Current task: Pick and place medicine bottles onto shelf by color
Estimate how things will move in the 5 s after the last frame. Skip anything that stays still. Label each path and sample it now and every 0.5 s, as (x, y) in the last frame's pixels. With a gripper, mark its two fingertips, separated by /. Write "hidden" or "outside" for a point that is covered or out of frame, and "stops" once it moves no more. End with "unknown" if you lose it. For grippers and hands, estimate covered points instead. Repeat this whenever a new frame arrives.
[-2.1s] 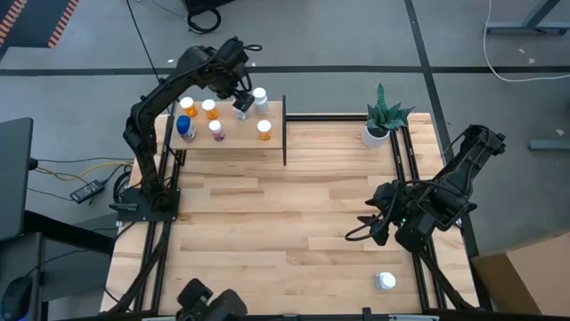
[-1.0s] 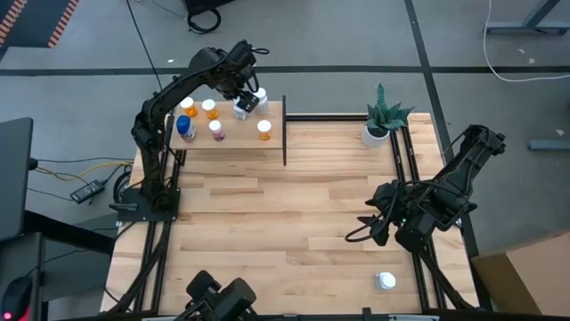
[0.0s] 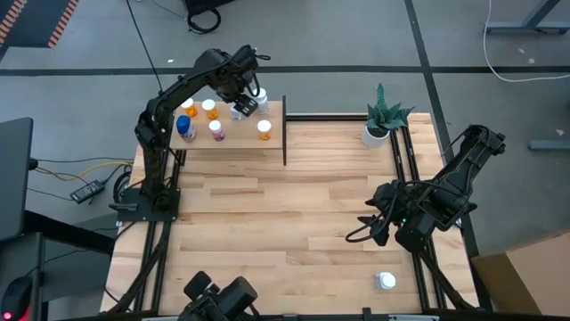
white bottle with blue label: (385, 281) (385, 281) (385, 281) (385, 281) (385, 281) (384, 282) (383, 283) (381, 284) (375, 282) (363, 276) (352, 266)
robot's left gripper: (233, 101)/(241, 108) (229, 100)/(238, 107) (228, 98)/(240, 108) (224, 90)/(240, 104) (256, 114)/(271, 130) (264, 146)/(276, 165) (265, 161)/(276, 182) (268, 167)/(279, 189) stops
robot's right gripper: (358, 218)/(366, 203) (358, 218)/(366, 203) (358, 218)/(366, 203) (361, 223)/(368, 208) (382, 280)/(385, 260) (386, 294)/(394, 271) (385, 291)/(396, 270) (377, 293)/(390, 274) (382, 290)/(390, 280) (376, 288)/(383, 278) (363, 286)/(375, 273)

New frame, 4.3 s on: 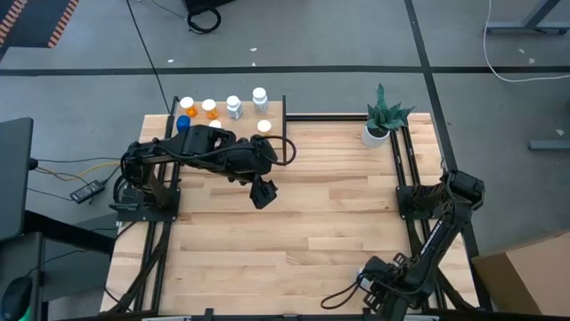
white bottle with blue label: (368, 280) (356, 270) (345, 259) (336, 254) (313, 248) (295, 244) (295, 244) (295, 245) (294, 246) (295, 246) (298, 239)
robot's left gripper: (265, 167)/(276, 189) (264, 167)/(276, 189) (261, 171)/(273, 192) (256, 181)/(267, 203) (257, 175)/(269, 197) (256, 183)/(266, 207) (260, 192)/(262, 217) (297, 229)/(288, 252) (294, 230)/(287, 251) (298, 235)/(291, 255) (293, 227)/(291, 243)
robot's right gripper: (377, 287)/(384, 279) (369, 290)/(380, 277) (345, 270)/(355, 254) (349, 264)/(358, 247) (311, 256)/(319, 241) (309, 251)/(316, 236) (324, 276)/(331, 259) (347, 302)/(356, 285) (346, 302)/(357, 288) (339, 306)/(349, 293) (337, 306)/(348, 293)

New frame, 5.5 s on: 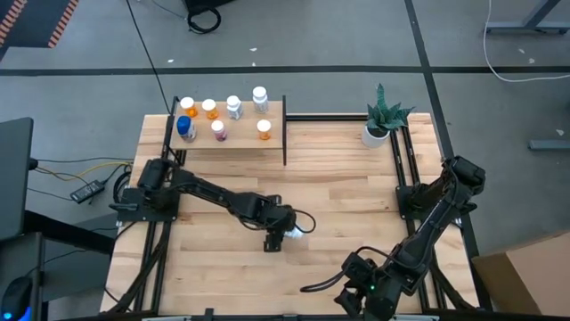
white bottle with blue label: (293, 230) (290, 200) (288, 194) (288, 192) (289, 193) (289, 193) (289, 193) (297, 195) (306, 197) (311, 205) (311, 215)
robot's left gripper: (284, 221)/(283, 236) (283, 195)/(287, 210) (282, 189)/(286, 205) (282, 187)/(287, 203) (281, 188)/(287, 204) (281, 189)/(287, 205) (281, 188)/(287, 204) (269, 183)/(274, 200) (280, 175)/(283, 195) (279, 177)/(282, 196) (275, 180)/(279, 197)
robot's right gripper: (335, 300)/(345, 286) (318, 257)/(330, 245) (297, 195)/(307, 192) (294, 194)/(304, 192) (296, 194)/(306, 190) (297, 193)/(303, 191) (296, 193)/(303, 190) (297, 195)/(303, 192) (305, 195)/(312, 192) (316, 212)/(324, 206) (312, 213)/(320, 207)

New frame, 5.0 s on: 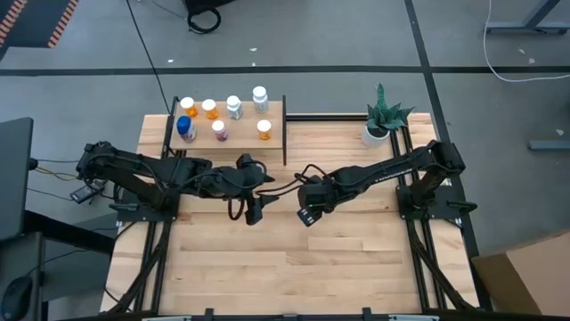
robot's left gripper: (275, 180)/(279, 197) (274, 180)/(279, 197) (275, 182)/(280, 198) (301, 200)/(306, 215) (313, 205)/(314, 222) (315, 206)/(315, 222) (314, 208)/(313, 224) (316, 207)/(315, 223) stops
robot's right gripper: (312, 213)/(320, 207) (307, 216)/(318, 206) (324, 215)/(336, 205) (349, 237)/(362, 228) (375, 272)/(389, 265) (378, 278)/(391, 271) (377, 278)/(391, 270) stops

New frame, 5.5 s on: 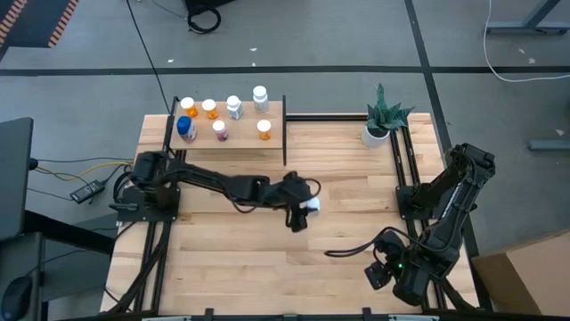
white bottle with blue label: (311, 206) (285, 180) (259, 153) hidden hidden hidden hidden (244, 132) stops
robot's left gripper: (315, 199)/(317, 210) (289, 173)/(295, 182) (261, 149)/(271, 156) (240, 128)/(252, 131) (234, 123)/(246, 126) (237, 126)/(249, 129) (236, 126)/(253, 132) (237, 120)/(255, 128) (243, 155)/(243, 156) (227, 174)/(227, 174) (217, 183)/(217, 183)
robot's right gripper: (372, 274)/(386, 267) (362, 251)/(375, 245) (343, 215)/(356, 207) (337, 192)/(349, 181) (335, 183)/(347, 173) (334, 184)/(346, 174) (334, 184)/(346, 174) (335, 181)/(345, 169) (345, 166)/(348, 161) (331, 184)/(331, 183) (338, 178)/(338, 178)

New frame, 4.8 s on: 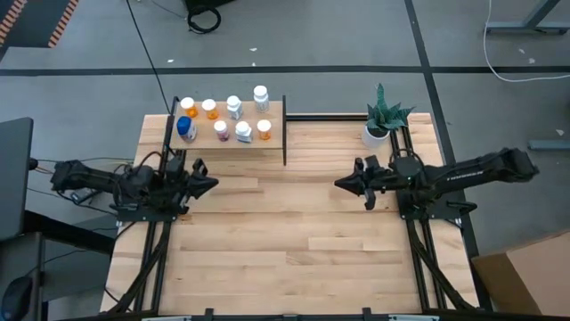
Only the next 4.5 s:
robot's left gripper: (220, 182)/(220, 182) (218, 192)/(218, 192) (219, 191)/(219, 193) stops
robot's right gripper: (334, 182)/(334, 182) (342, 180)/(342, 180) (341, 175)/(341, 175) (363, 147)/(362, 146) (361, 164)/(361, 163) (362, 170)/(362, 169) (352, 177)/(352, 177) (362, 163)/(362, 162) (407, 146)/(407, 145) (409, 145)/(408, 144)

